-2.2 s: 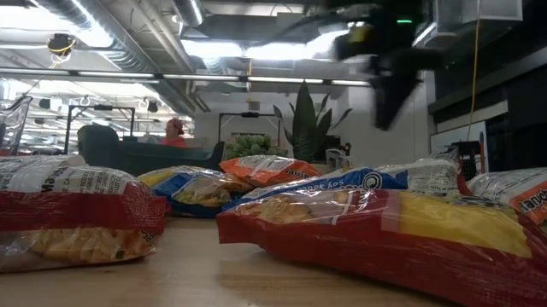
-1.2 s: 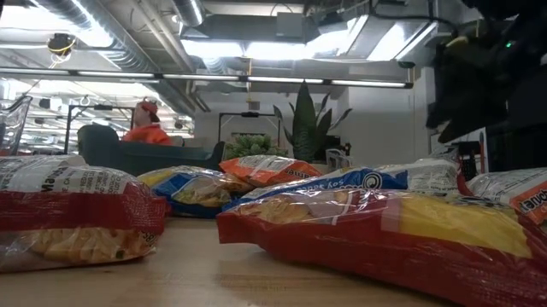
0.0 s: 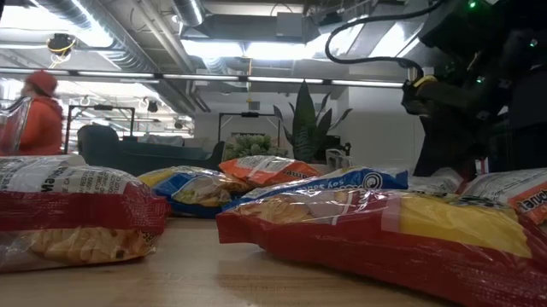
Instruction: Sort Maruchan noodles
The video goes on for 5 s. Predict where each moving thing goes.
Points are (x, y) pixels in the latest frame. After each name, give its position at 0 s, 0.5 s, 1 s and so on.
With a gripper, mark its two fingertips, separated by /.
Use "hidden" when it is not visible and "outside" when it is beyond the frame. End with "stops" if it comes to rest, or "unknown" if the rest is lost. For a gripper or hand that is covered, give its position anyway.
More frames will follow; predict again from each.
red ramen packet: (421, 188) (417, 185) (415, 183) (415, 183) (416, 183) (416, 183) (416, 182) (421, 183) (422, 181) (420, 177) (401, 167)
orange ramen packet: (270, 172) (270, 172) (270, 172) (270, 172) (266, 173) (260, 174) (256, 174) stops
robot's left gripper: outside outside outside (351, 96)/(363, 80) (351, 175)/(358, 172) (337, 202)/(341, 202) (338, 182)/(342, 181) (357, 190)/(361, 189) (344, 204)/(348, 203) (364, 179)/(368, 178) (359, 194)/(359, 193)
robot's right gripper: (419, 178)/(424, 182) (406, 139)/(406, 140) (434, 130)/(435, 131) (454, 112)/(464, 124) (441, 104)/(453, 115) (431, 124)/(442, 138) (425, 135)/(436, 153) (429, 137)/(440, 155) (427, 138)/(438, 155) (427, 138)/(438, 155) (423, 135)/(433, 152)

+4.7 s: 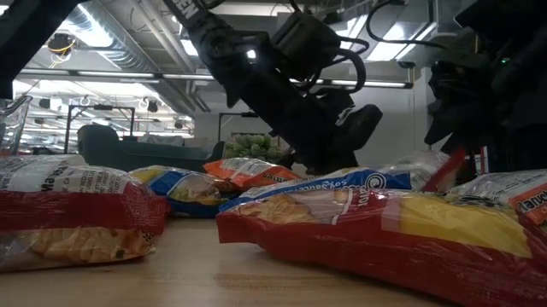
red ramen packet: (419, 176) (395, 163) (393, 161) (404, 166) (407, 170) (410, 174) (409, 171) (406, 165) (412, 169) (399, 136) (380, 109)
robot's left gripper: (365, 188)/(365, 188) (348, 207)/(348, 207) (349, 205)/(349, 205) (349, 205)/(349, 205) (350, 201)/(350, 201) (363, 189)/(363, 189) (369, 189)/(369, 189) (377, 212)/(377, 212) (383, 207)/(383, 207) (403, 97)/(403, 97) (366, 4)/(366, 4)
robot's right gripper: (427, 138)/(438, 155) (414, 138)/(425, 155) (401, 139)/(412, 156) (415, 140)/(424, 161) (401, 138)/(415, 158) (402, 150)/(416, 168) (397, 154)/(411, 172) (390, 148)/(405, 167) (399, 158)/(405, 165) (384, 125)/(388, 130) (370, 87)/(374, 91)

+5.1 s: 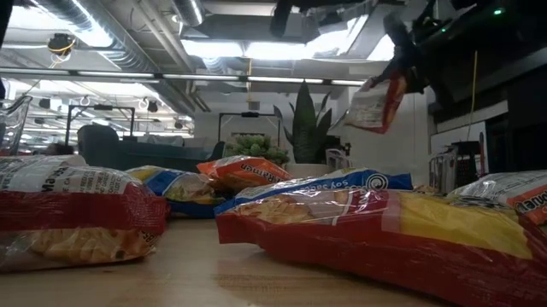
red ramen packet: (376, 104) (407, 128) (427, 149) (447, 171) (438, 190) stops
red ramen packet: (402, 194) (402, 194) (402, 194) (402, 194) (402, 194) (402, 194) (402, 194) (401, 192) (396, 179) (396, 174) (402, 180)
robot's left gripper: outside outside outside outside outside (349, 59)/(349, 59) (358, 156)/(358, 156) (377, 169)/(377, 169) (360, 194)/(360, 194) (359, 213)/(359, 213) (357, 216)/(357, 216)
robot's right gripper: (373, 85)/(376, 89) (405, 119)/(409, 121) (429, 140)/(433, 140) (433, 159)/(443, 158) (407, 144)/(427, 146) (396, 126)/(407, 139) (411, 122)/(422, 132) (412, 112)/(424, 124) (419, 118)/(433, 131) (420, 130)/(442, 144) (404, 147)/(432, 159)

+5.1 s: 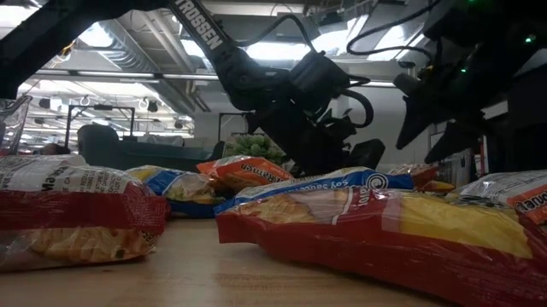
red ramen packet: (403, 182) (403, 182) (403, 182) (402, 179) (401, 173) (397, 147) (393, 121) (386, 147) (385, 164) (386, 181) (387, 183)
robot's left gripper: (357, 216)/(357, 216) (357, 216)/(357, 216) (356, 215)/(356, 215) (357, 216)/(357, 216) (358, 181)/(358, 181) (360, 97)/(360, 97) (358, 86)/(358, 86) (362, 84)/(362, 84) stops
robot's right gripper: (398, 144)/(425, 157) (408, 166)/(437, 182) (385, 168)/(412, 185) (381, 179)/(391, 186) (375, 167)/(384, 176) (374, 98)/(382, 106) (392, 110)/(399, 112) (386, 149)/(391, 152) (385, 168)/(388, 170) (388, 171)/(397, 168) (400, 161)/(415, 158)

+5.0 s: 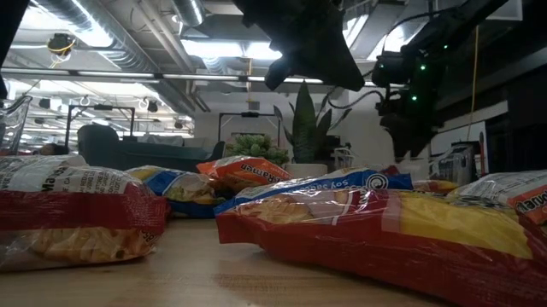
red ramen packet: (436, 191) (436, 191) (446, 191) (451, 191) stops
red ramen packet: (387, 183) (389, 183) (402, 185) (410, 187) stops
orange ramen packet: (246, 174) (246, 174) (246, 174) (246, 174) (246, 174) (248, 177) (254, 183) (255, 183) (255, 183) (260, 183) (268, 176)
blue and yellow ramen packet: (179, 191) (179, 191) (179, 191) (179, 191) (179, 191) (173, 189) (156, 184) (154, 183) (154, 183) (154, 183) (148, 184)
clear plastic bin: (403, 177) (404, 177) (420, 177) (429, 177) stops
robot's left gripper: (362, 84)/(362, 84) (360, 85)/(360, 85) (360, 85)/(360, 85) (357, 40)/(357, 40) (249, 69)/(249, 69) (241, 155)/(241, 155) (225, 187)/(225, 187) (226, 188)/(226, 188) (225, 189)/(225, 189) (226, 189)/(226, 189) (234, 186)/(234, 186)
robot's right gripper: (400, 161)/(415, 158) (416, 174)/(417, 174) (447, 183)/(447, 183) (414, 142)/(414, 142) (413, 29)/(412, 30) (429, 48)/(413, 68) (390, 106)/(374, 110) (353, 160)/(332, 134) (319, 194)/(295, 156) (288, 189)/(272, 152) (279, 177)/(276, 169)

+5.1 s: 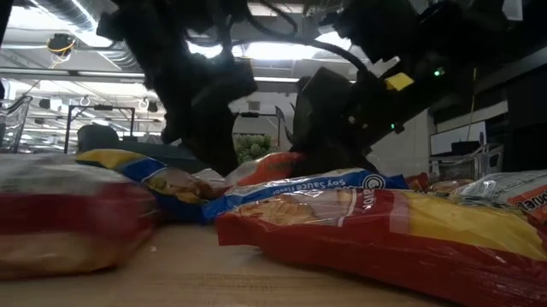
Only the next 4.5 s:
orange ramen packet: (270, 175) (255, 135) (158, 3) hidden (21, 10) (11, 65) (2, 69) (2, 75) (2, 87) (5, 91)
robot's left gripper: (239, 179)/(239, 179) (267, 41)/(267, 41) outside outside outside outside outside outside outside outside
robot's right gripper: (281, 171)/(279, 167) (274, 119)/(274, 118) outside outside outside outside outside outside outside outside

